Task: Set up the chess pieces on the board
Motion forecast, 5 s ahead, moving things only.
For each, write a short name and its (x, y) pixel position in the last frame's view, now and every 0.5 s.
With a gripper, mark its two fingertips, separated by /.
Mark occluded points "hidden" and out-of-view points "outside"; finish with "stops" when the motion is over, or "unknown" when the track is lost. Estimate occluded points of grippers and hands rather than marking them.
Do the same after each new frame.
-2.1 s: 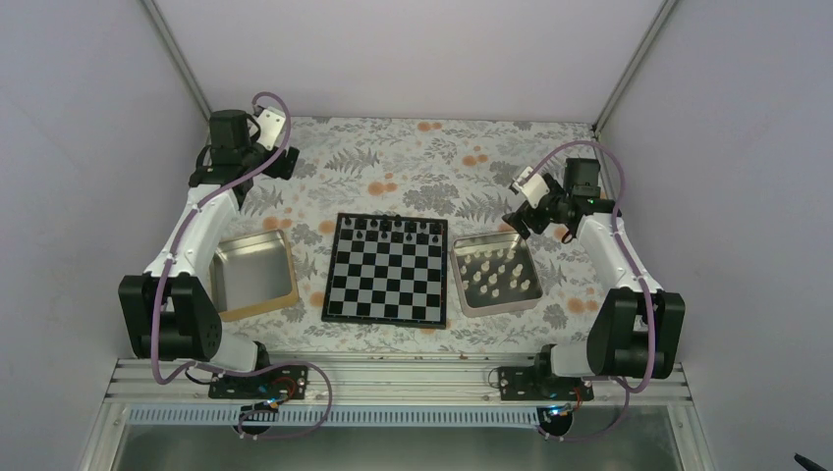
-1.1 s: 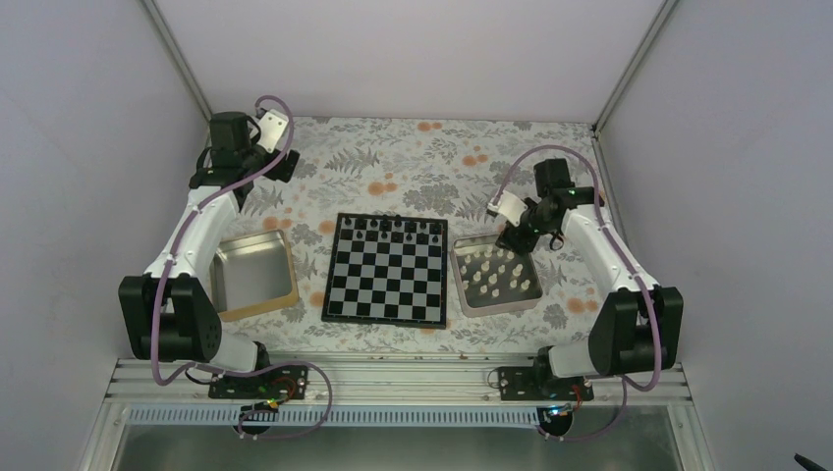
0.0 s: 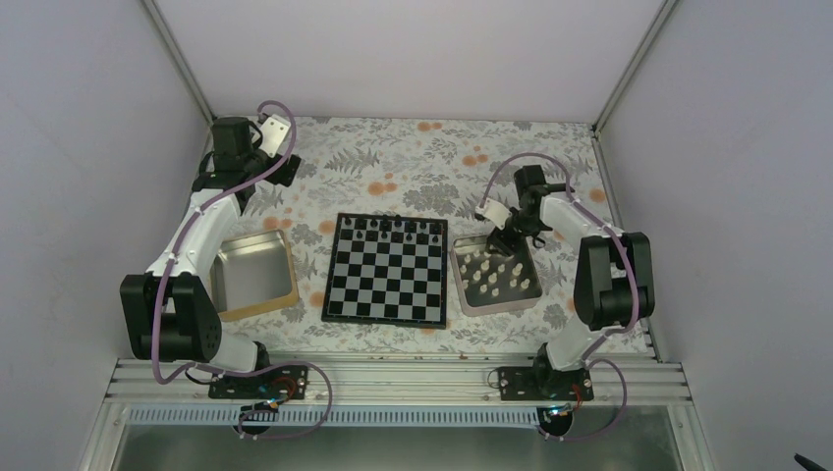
white chess piece: hidden hidden hidden hidden (402, 285) hidden hidden hidden hidden (376, 310) (376, 310)
robot's right gripper: (487, 251)/(494, 239) (486, 250)/(491, 243) (489, 247)/(491, 244) (443, 240)/(444, 236) (391, 292)/(391, 288) (375, 303)/(375, 299) (374, 306)/(373, 302) (374, 308)/(374, 304) (377, 312)/(375, 293) (439, 233)/(448, 213) (472, 259)/(481, 243)

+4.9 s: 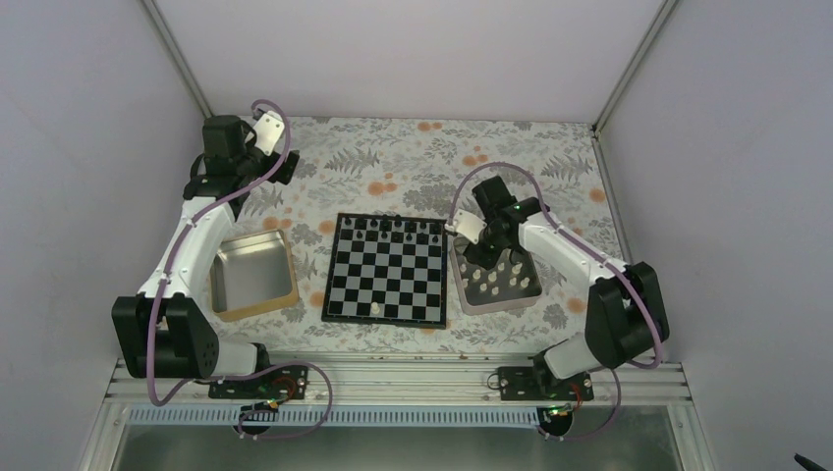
white chess piece: hidden (485, 265) hidden hidden hidden hidden hidden hidden (405, 311) stops
robot's right gripper: (470, 260)/(480, 244) (482, 254)/(492, 239) (485, 264)/(494, 251) (486, 265)/(491, 257) (485, 263)/(487, 260) (481, 229)/(483, 227) (421, 269)/(421, 266) (404, 307)/(404, 304) (405, 310)/(405, 307) (405, 311)/(405, 300) (477, 231)/(484, 220)

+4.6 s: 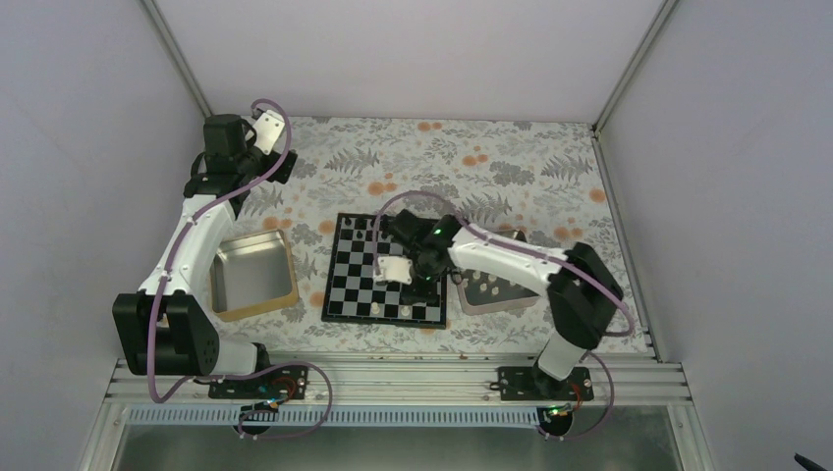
robot's right gripper: (408, 302)/(408, 290) (502, 235)/(509, 227) (500, 255)/(506, 246) (505, 254)/(512, 245) (508, 255)/(514, 246) (506, 255)/(512, 247) (511, 250)/(512, 247) (507, 231)/(509, 228) (432, 270)/(433, 267) (420, 302)/(420, 299) (417, 313)/(417, 309)

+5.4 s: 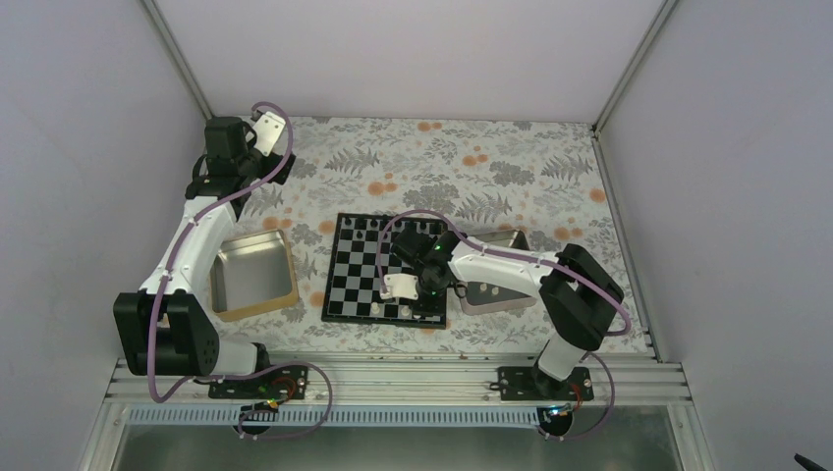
white chess piece: hidden hidden (517, 269) (517, 269) (517, 269) (517, 269) (517, 269) hidden hidden hidden (392, 310)
robot's right gripper: (416, 313)/(416, 310) (418, 315)/(418, 303) (476, 239)/(483, 228) (509, 249)/(516, 238) (511, 258)/(518, 246) (516, 269)/(523, 257) (520, 266)/(522, 262) (485, 235)/(486, 231) (405, 287)/(405, 282) (393, 306)/(392, 300) (391, 308)/(390, 302)

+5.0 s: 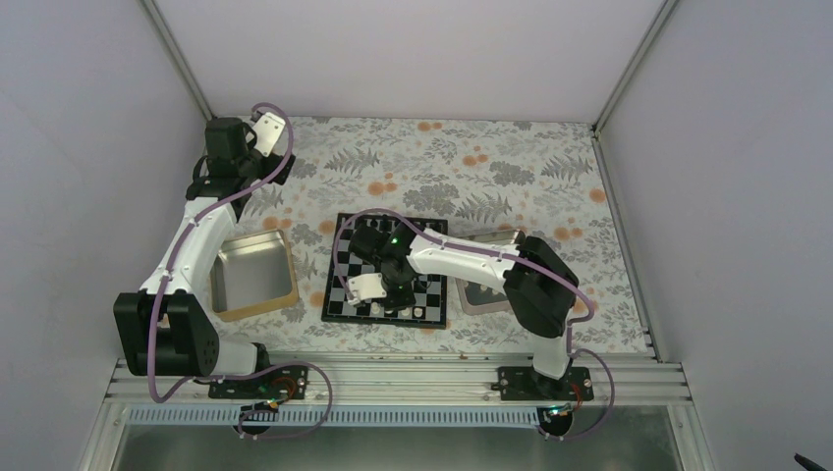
robot's right gripper: (390, 307)/(389, 302) (393, 311)/(392, 303) (404, 283)/(403, 266) (490, 250)/(496, 236) (491, 276)/(497, 263) (491, 275)/(496, 266) (493, 276)/(497, 269) (495, 264)/(497, 259) (483, 264)/(488, 252) (492, 280)/(499, 265) (494, 276)/(501, 263)

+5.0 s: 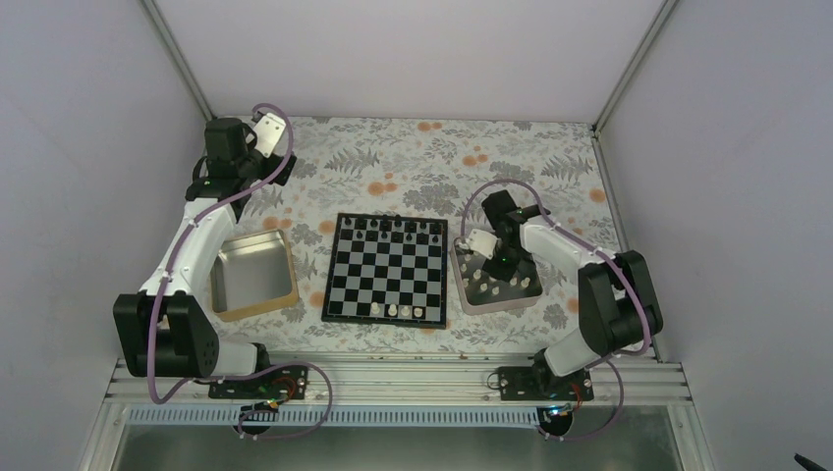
robot's right gripper: (495, 276)/(501, 264) (495, 276)/(497, 273) (493, 253)/(494, 251) (412, 254)/(412, 250) (368, 301)/(367, 297) (364, 310)/(363, 306) (364, 312)/(363, 307) (364, 309)/(361, 299) (436, 220)/(440, 206) (477, 262)/(483, 250) (475, 267)/(482, 254)

